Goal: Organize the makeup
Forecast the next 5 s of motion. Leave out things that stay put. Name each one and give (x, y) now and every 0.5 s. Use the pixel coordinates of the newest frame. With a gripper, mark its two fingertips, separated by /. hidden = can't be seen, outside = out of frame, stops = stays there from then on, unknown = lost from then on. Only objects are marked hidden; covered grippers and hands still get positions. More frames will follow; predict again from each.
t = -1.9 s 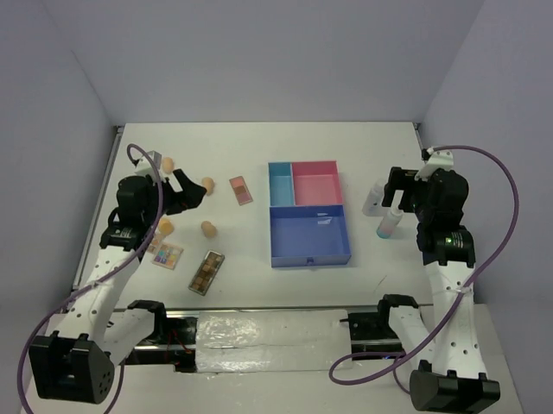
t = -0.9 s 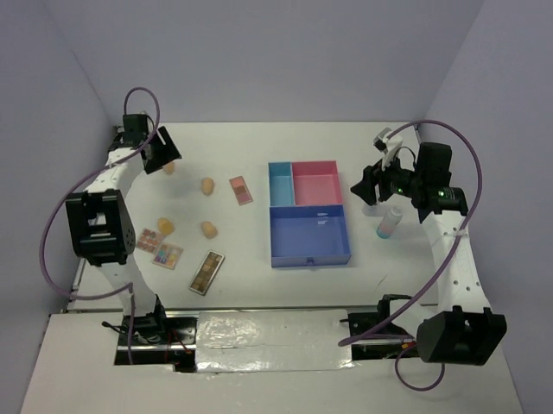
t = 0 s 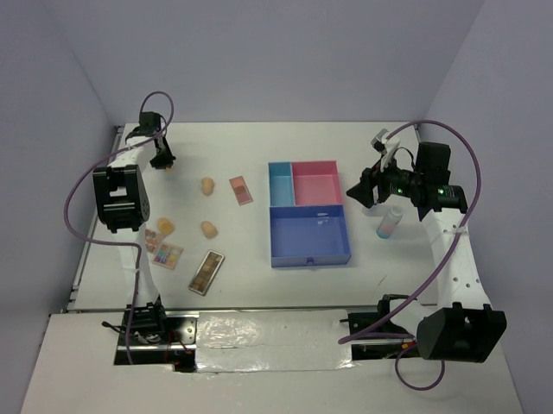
beige makeup sponge: (168, 165) (180, 165) (249, 177) (280, 175) (281, 176) (284, 186) stops
robot's left gripper: (166, 167)/(167, 167) (184, 167)/(184, 167) (260, 181)/(260, 181) (280, 179)/(281, 179) (275, 171)/(286, 168) (273, 165)/(273, 165) (213, 200)/(225, 196) (197, 240)/(208, 234) (204, 228)/(215, 222) (205, 232)/(212, 228) (212, 226)/(212, 226)
robot's right gripper: (347, 191)/(360, 178) (350, 190)/(351, 189) (348, 190)/(349, 190) (347, 192)/(350, 190) (346, 196)/(350, 192) (338, 207)/(345, 197) (317, 220)/(323, 206) (309, 213)/(314, 206) stops

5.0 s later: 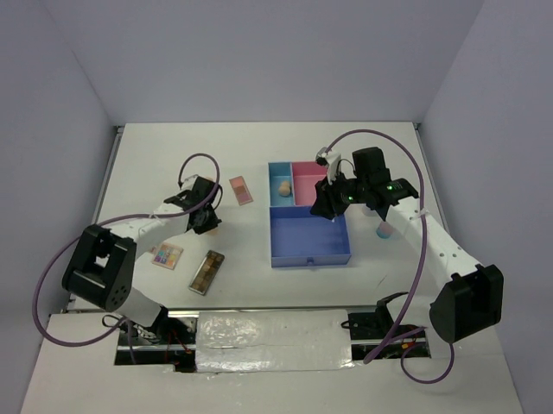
beige makeup sponge: (284, 187) (284, 187) (285, 192) (286, 197) stops
beige makeup sponge: (210, 228) (256, 184) (269, 184) (279, 184) (277, 184) (277, 184) (277, 184) hidden hidden hidden (277, 184)
beige makeup sponge: (207, 185) hidden hidden hidden hidden (207, 185) (207, 185) (207, 185) (206, 185) (221, 170) (244, 149)
robot's left gripper: (212, 226)/(212, 226) (256, 185)/(256, 185) (274, 184)/(285, 182) (274, 183)/(274, 183) (200, 188)/(212, 184) (159, 202)/(178, 192) (153, 213)/(173, 201) (148, 215)/(168, 202) (146, 216)/(165, 203) (151, 222)/(169, 208) (173, 216)/(176, 214)
robot's right gripper: (310, 211)/(317, 203) (311, 210)/(317, 202) (312, 209)/(319, 199) (311, 207)/(318, 197) (274, 190)/(281, 180) (207, 191)/(223, 188) (201, 184)/(215, 185) (201, 189)/(213, 193) (205, 190)/(208, 191) (206, 189)/(206, 189) (255, 152)/(255, 152)

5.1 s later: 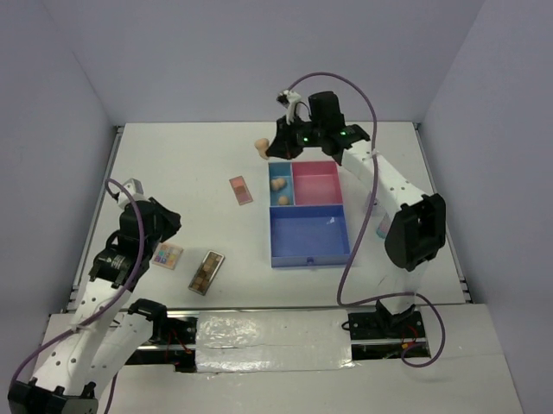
beige makeup sponge: (263, 148) (284, 180) (278, 193) stops
round orange makeup puff: hidden hidden hidden hidden (165, 226) (163, 226) (164, 225) (207, 199) (260, 185) (281, 184) (283, 185)
robot's left gripper: (175, 216)/(177, 214) (170, 221)/(187, 211) (175, 221)/(184, 215) (168, 226)/(177, 219) (162, 224)/(173, 218) (159, 222)/(168, 217) (164, 220)/(165, 219) (207, 194)/(208, 194) (272, 175)/(272, 175) (273, 176)/(284, 174) (273, 176)/(273, 176)
robot's right gripper: (266, 153)/(266, 153) (289, 184)/(289, 184) (283, 187)/(297, 177) (308, 177)/(320, 161) (309, 193)/(319, 179) (309, 191)/(320, 176) (309, 190)/(321, 176) (310, 192)/(322, 178) (313, 195)/(326, 178) (319, 192)/(335, 174) (339, 174)/(359, 159)

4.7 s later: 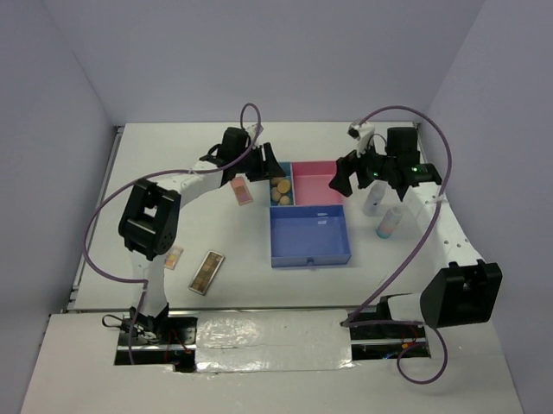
pink and teal bottle: (390, 222) (390, 222) (390, 222) (390, 222) (389, 221) (388, 220) (387, 220) (388, 220) (388, 220) (390, 223) (365, 218)
robot's left gripper: (272, 177)/(284, 174) (262, 175)/(262, 175) (221, 194)/(240, 192) (213, 213)/(232, 209) (208, 214)/(228, 209) (202, 212)/(221, 205) stops
robot's right gripper: (330, 184)/(350, 168) (355, 170)/(376, 160) (394, 194)/(419, 183) (390, 217)/(411, 206) (379, 221)/(398, 208) (373, 220)/(393, 206) (379, 216)/(402, 204) (382, 215)/(405, 206) (383, 217)/(397, 212) (385, 220)/(397, 214) (362, 222)/(370, 210)

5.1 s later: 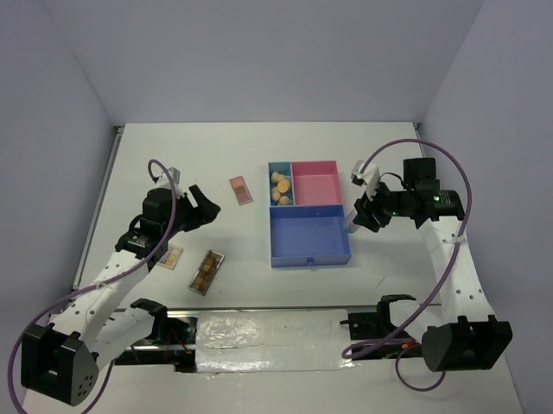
pink and teal bottle: (357, 217) (330, 219) (315, 223) (309, 228) stops
white bottle: (374, 198) (374, 198) (374, 198) (374, 198) (374, 198) (374, 198) (374, 198) (375, 197) (375, 195) (360, 186) (340, 202)
robot's left gripper: (199, 213)/(218, 207) (196, 215)/(216, 208) (192, 217)/(211, 210) (191, 217)/(211, 210) (193, 217)/(210, 211) (204, 214)/(204, 214) (202, 217)/(206, 215) stops
robot's right gripper: (354, 220)/(361, 207) (323, 223)/(327, 208) (316, 226)/(314, 211) (310, 229)/(307, 201) (328, 182)/(339, 164) (365, 190)/(378, 181) (371, 199)/(395, 192) (369, 200)/(391, 196) (368, 198)/(382, 195) (361, 195)/(371, 188) (327, 213)/(332, 200)

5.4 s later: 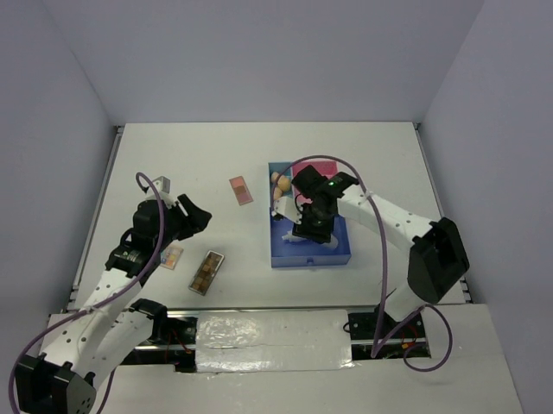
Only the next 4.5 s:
white bottle: (321, 238) (320, 245) (320, 251) stops
pink blush palette: (241, 190) (241, 190) (241, 190) (241, 190) (240, 190) (238, 190) (257, 181) (297, 173) (308, 178) (309, 187)
robot's left gripper: (195, 219)/(210, 214) (197, 221)/(212, 215) (214, 195)/(232, 190) (232, 197)/(254, 194) (231, 191)/(252, 189) (230, 192)/(244, 191) (248, 172)/(262, 175) (309, 176)/(320, 181) (303, 175)/(315, 178) (300, 178)/(314, 181)
robot's right gripper: (320, 241)/(321, 227) (323, 247)/(325, 219) (336, 177)/(344, 166) (329, 186)/(341, 174) (330, 184)/(343, 174) (331, 184)/(344, 174) (332, 184)/(344, 173) (333, 188)/(344, 173) (334, 191)/(345, 176) (332, 198)/(341, 182)

